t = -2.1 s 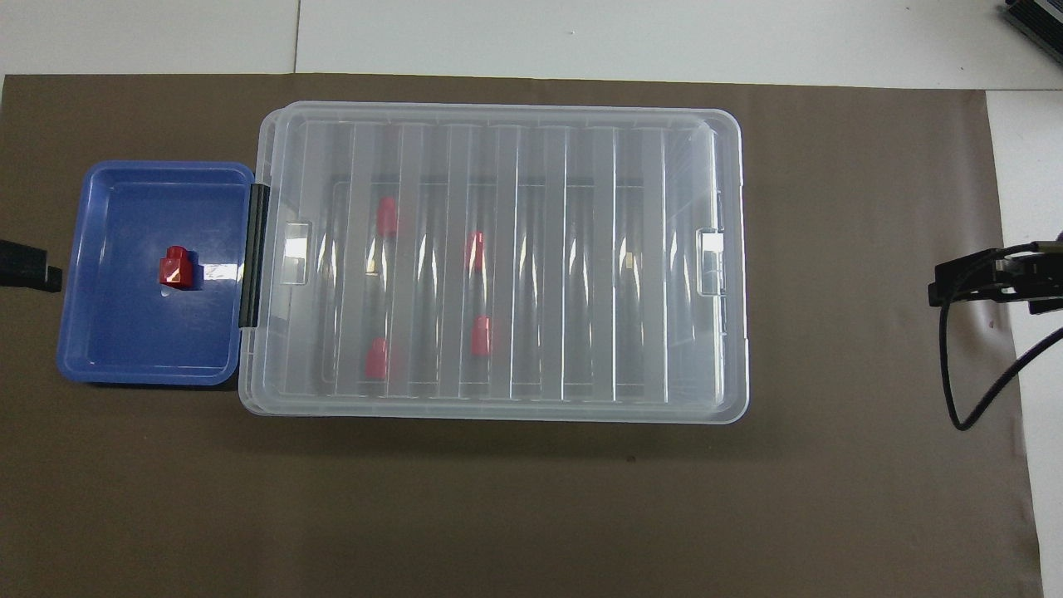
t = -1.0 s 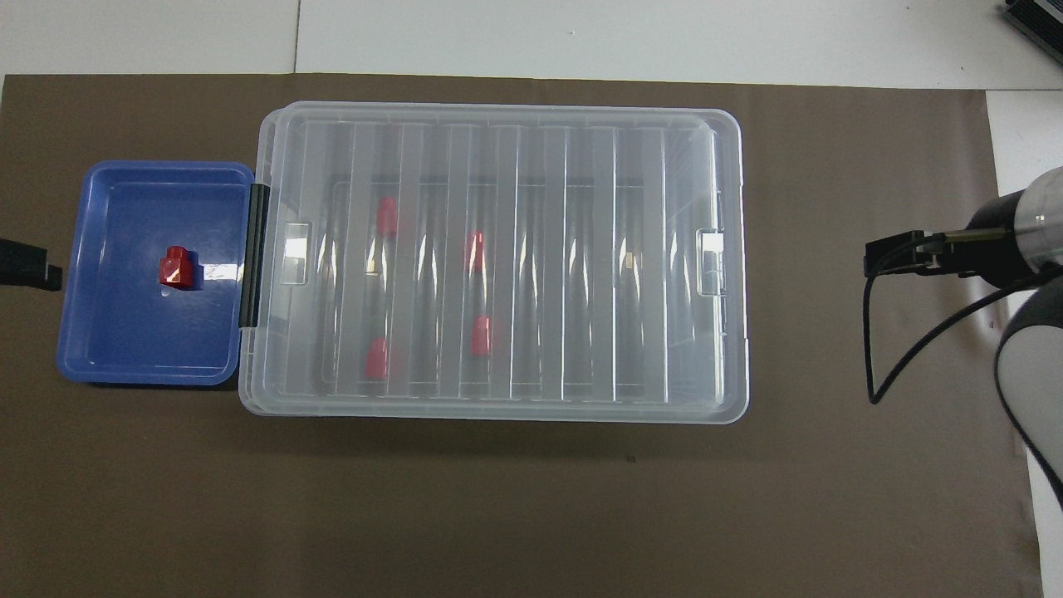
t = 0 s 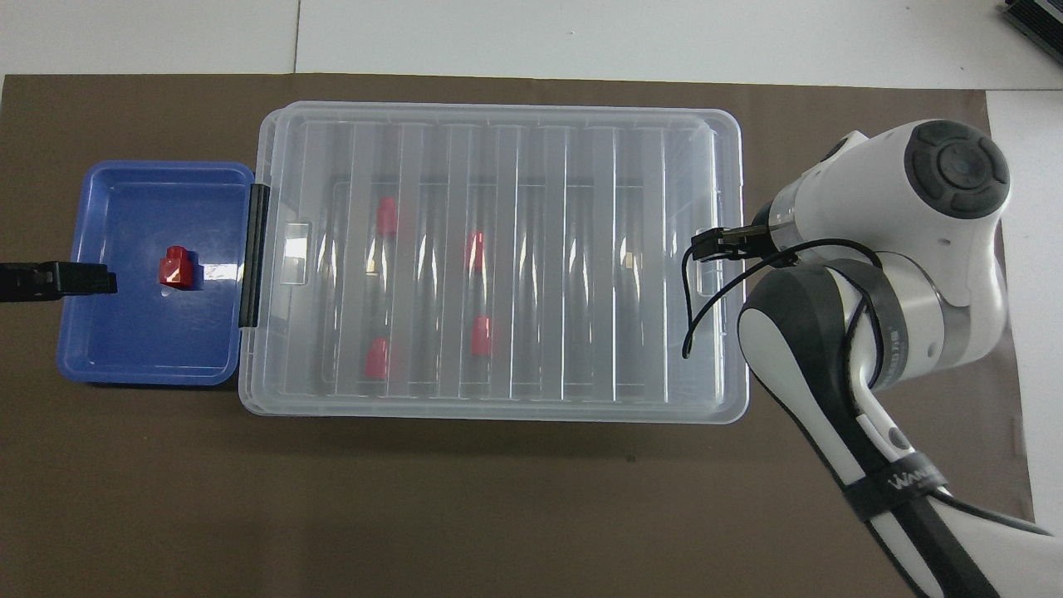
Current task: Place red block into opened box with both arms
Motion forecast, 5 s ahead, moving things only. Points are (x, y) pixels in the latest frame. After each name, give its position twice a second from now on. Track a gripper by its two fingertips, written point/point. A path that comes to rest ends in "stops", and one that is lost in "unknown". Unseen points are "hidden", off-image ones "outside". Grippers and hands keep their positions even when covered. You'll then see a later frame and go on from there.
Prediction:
red block: (176, 267) (176, 267) (176, 267) (176, 267) (176, 267) (180, 267) (181, 250) (192, 219) (261, 206) (301, 210) (326, 240)
clear ribbed lid: (500, 261) (501, 261) (534, 261) (580, 262) (610, 262) (629, 263) (649, 264) (664, 264) stops
robot's left gripper: (104, 280)/(21, 288) (147, 270)/(75, 279) (165, 257)/(100, 266) (187, 258)/(125, 266) (205, 260)/(146, 268) (190, 261)/(168, 263) (186, 235)/(162, 239) (211, 202)/(185, 211) (263, 182)/(239, 196) (321, 191)/(298, 204) (323, 230)/(301, 239)
robot's right gripper: (774, 248)/(706, 252) (795, 249)/(728, 251) (821, 246)/(753, 248) (869, 254)/(799, 251) (912, 263)/(838, 258) (931, 263)/(855, 259) (957, 263)/(877, 262) (971, 263)/(889, 264) (984, 262)/(899, 255) (1050, 310)/(955, 295) (1058, 314)/(961, 298)

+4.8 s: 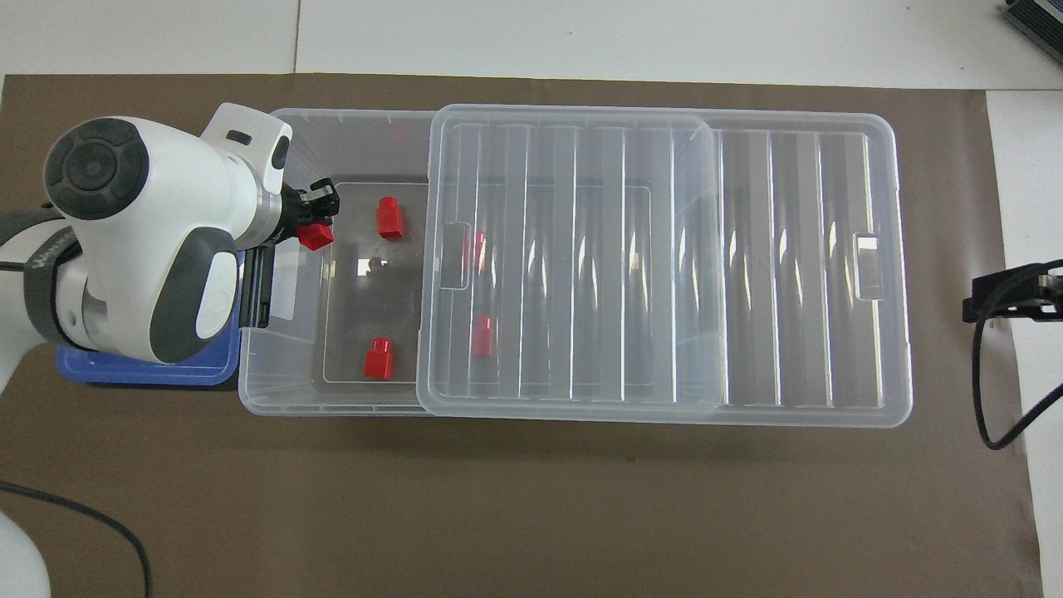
red block: (314, 233) (340, 250) (362, 262) (367, 261) (365, 261) (351, 259) stops
clear ribbed lid: (664, 264) (664, 264) (664, 264) (664, 264) (662, 264) (645, 263) stops
robot's left gripper: (322, 214)/(300, 225) (348, 240)/(326, 248) (367, 249)/(347, 256) (371, 248)/(349, 256) (382, 232)/(327, 253) (274, 200)/(197, 211) (207, 244)/(117, 254) (117, 292)/(16, 306) (157, 298)/(65, 313) (163, 281)/(73, 297) (170, 259)/(82, 276)
robot's right gripper: outside/(971, 311) (1053, 313)/(957, 297) (1052, 308)/(955, 298) (1053, 306)/(956, 298) (1052, 306)/(956, 299) (1051, 307)/(955, 299) (1052, 307)/(956, 299) (1052, 307)/(956, 299) (1052, 307)/(956, 299) (1052, 307)/(956, 299) (1049, 297)/(954, 290)

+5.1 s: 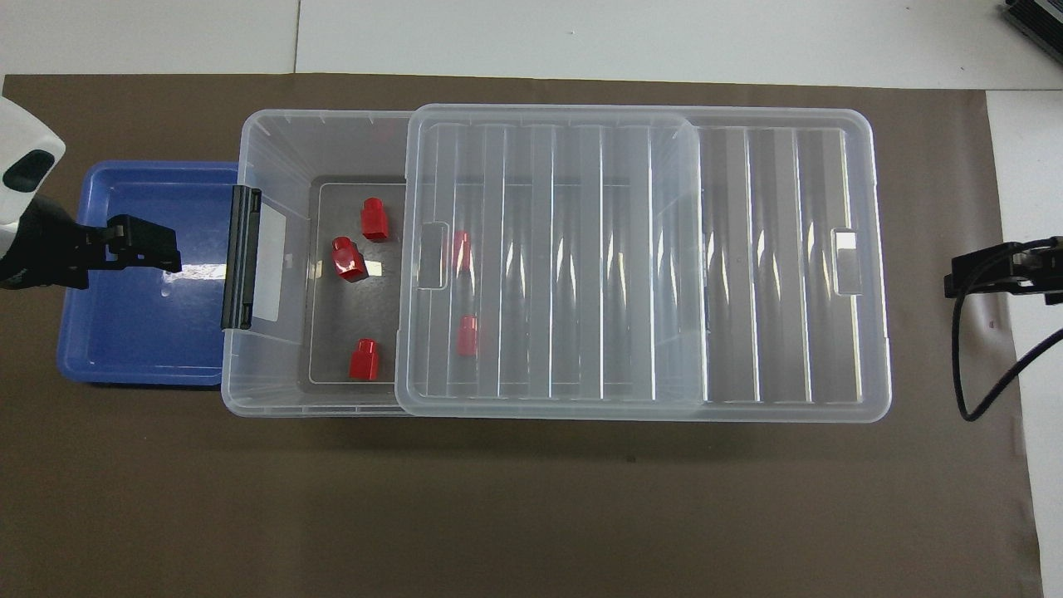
clear ribbed lid: (643, 262) (643, 262) (643, 262) (635, 262) (585, 261) (533, 261) (505, 261) (499, 261) (491, 261) stops
robot's right gripper: (1047, 293)/(952, 286) (1009, 269)/(986, 271) (945, 243)/(944, 243) (869, 228)/(869, 228) (818, 227)/(818, 227) (768, 232)/(768, 232) (742, 237)/(741, 237) (738, 238)/(737, 238) (728, 239)/(728, 239) (728, 239)/(728, 239) (742, 237)/(730, 239)

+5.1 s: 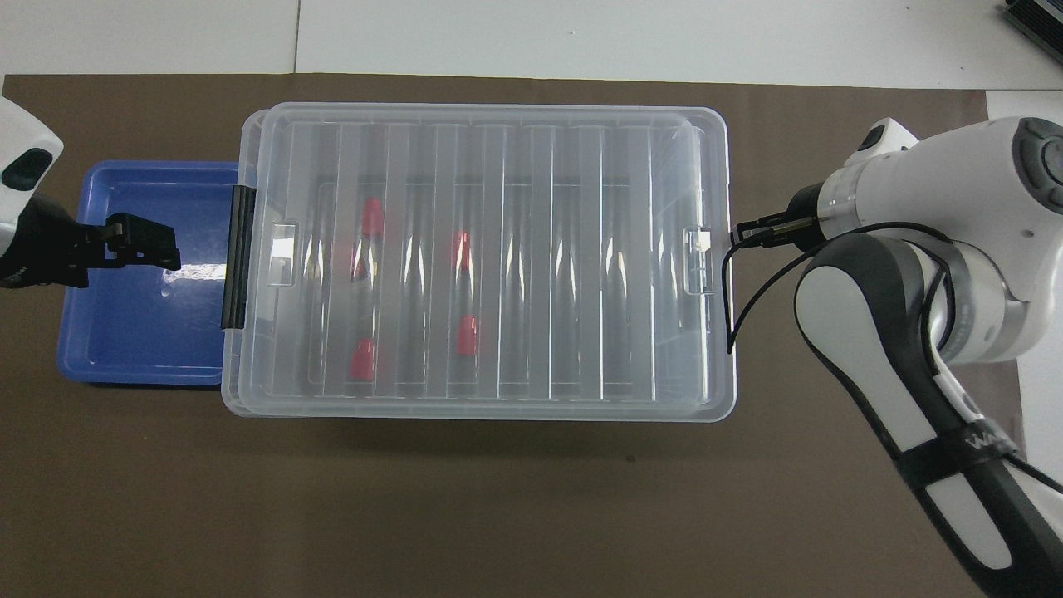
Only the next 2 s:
robot's right gripper: (751, 236)/(735, 239) (898, 234)/(825, 241) (978, 266)/(889, 264) (1018, 291)/(925, 285) (1019, 292)/(926, 288)

